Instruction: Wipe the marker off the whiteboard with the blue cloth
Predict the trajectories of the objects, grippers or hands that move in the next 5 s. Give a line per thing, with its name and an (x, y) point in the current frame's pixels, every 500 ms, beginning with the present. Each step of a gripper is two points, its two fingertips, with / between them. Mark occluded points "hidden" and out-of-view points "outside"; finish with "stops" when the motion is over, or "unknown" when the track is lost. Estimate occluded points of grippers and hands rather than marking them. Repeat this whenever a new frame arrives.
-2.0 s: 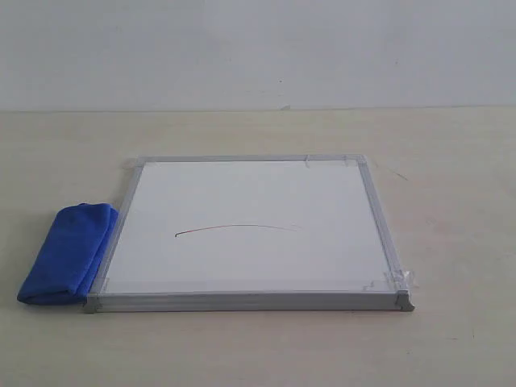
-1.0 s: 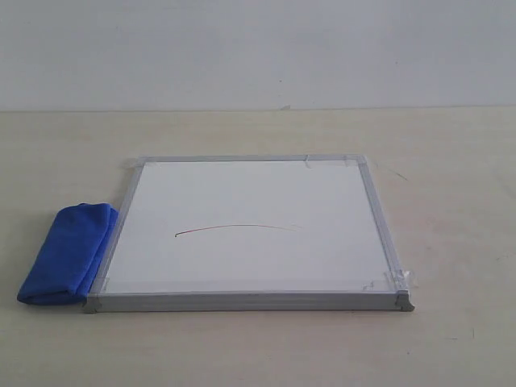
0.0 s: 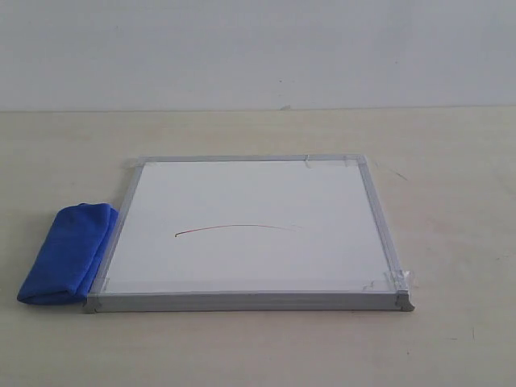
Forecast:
blue cloth: (69, 255) (69, 255) (69, 255) (69, 255) (69, 255) (69, 255) (69, 255) (69, 255) (68, 256) (63, 260) (53, 260)
robot's right gripper: outside outside outside outside outside (144, 155)/(147, 153) (1, 253)/(78, 215) (25, 257)/(101, 237) (20, 258)/(97, 244) (49, 269)/(83, 260) (62, 267)/(67, 265)

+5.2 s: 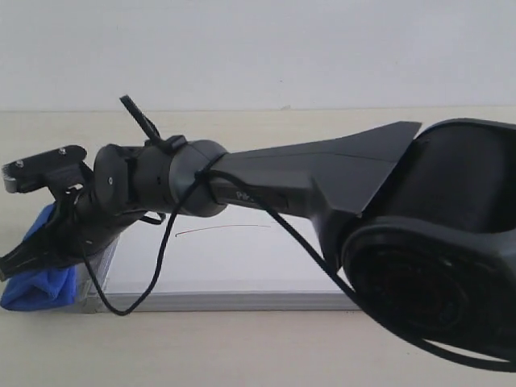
blue cloth: (48, 258) (113, 248) (177, 237) (220, 224) (249, 209) (231, 216) (170, 237) (191, 222) (244, 202) (228, 207) (233, 206)
robot's right gripper: (48, 256)/(53, 253) (95, 198)/(100, 196) (204, 235)/(207, 232) (191, 237)/(195, 235) (237, 216)/(240, 213) (212, 224)/(215, 221) (250, 207)/(252, 204) (221, 211)/(223, 207) (193, 225)/(195, 222) (239, 203)/(241, 201) (151, 247)/(153, 245)

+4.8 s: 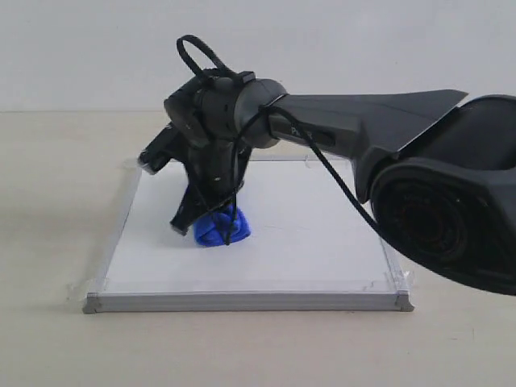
blue cloth: (219, 210) (254, 200) (262, 200) (234, 211) (249, 216) (330, 214) (255, 223) (306, 207) (257, 224) (382, 185) (441, 154)
robot's right gripper: (210, 219)/(212, 216) (226, 214)/(228, 212) (241, 214)/(243, 212) (258, 206)/(260, 204) (212, 229)/(214, 227) (353, 213)/(355, 211) (272, 221)/(274, 219) (286, 213)/(288, 211) (280, 223)/(282, 221) (377, 167)/(380, 166) (452, 150)/(455, 148)

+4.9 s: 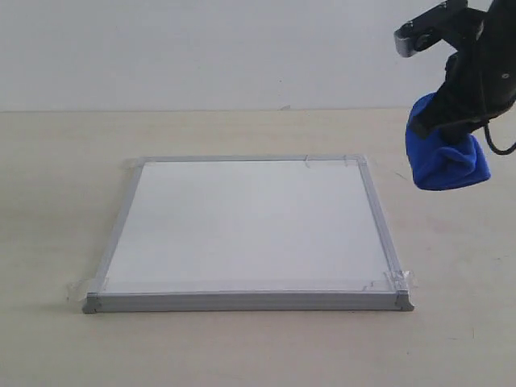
blue cloth: (444, 145) (431, 187) (415, 214) stops
robot's right gripper: (446, 137)/(449, 135) (433, 182)/(435, 180) (417, 210)/(419, 208) (405, 222)/(428, 203) (411, 191)/(442, 178) (394, 197)/(394, 197) (408, 213)/(408, 213) (431, 142)/(431, 142) (508, 145)/(508, 145) outside outside

